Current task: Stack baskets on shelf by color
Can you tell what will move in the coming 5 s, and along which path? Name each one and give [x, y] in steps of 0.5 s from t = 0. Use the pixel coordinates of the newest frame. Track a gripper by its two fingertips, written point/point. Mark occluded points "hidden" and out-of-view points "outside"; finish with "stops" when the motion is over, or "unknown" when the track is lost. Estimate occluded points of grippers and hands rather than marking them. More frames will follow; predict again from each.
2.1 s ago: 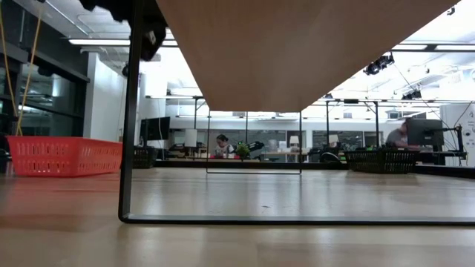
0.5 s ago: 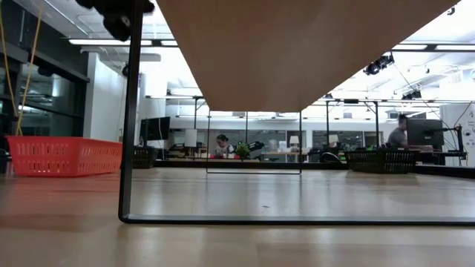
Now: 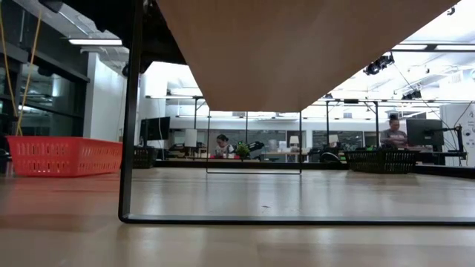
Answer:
red plastic basket: [68, 156] [68, 156] [68, 156] [68, 156] [68, 156] [68, 156] [74, 124] [105, 33] hidden hidden hidden
left gripper: outside outside outside [59, 98]/[75, 110] [54, 121]/[68, 127] [45, 161]/[56, 155] [56, 119]/[61, 115] outside outside outside outside

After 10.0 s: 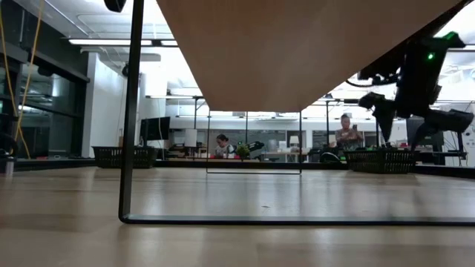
black plastic basket: [381, 161] [381, 161] [367, 153] [373, 43] hidden hidden hidden hidden hidden hidden hidden
right gripper: [387, 143]/[411, 151] [388, 157]/[406, 162] [387, 154]/[393, 156] outside outside outside outside outside outside outside outside

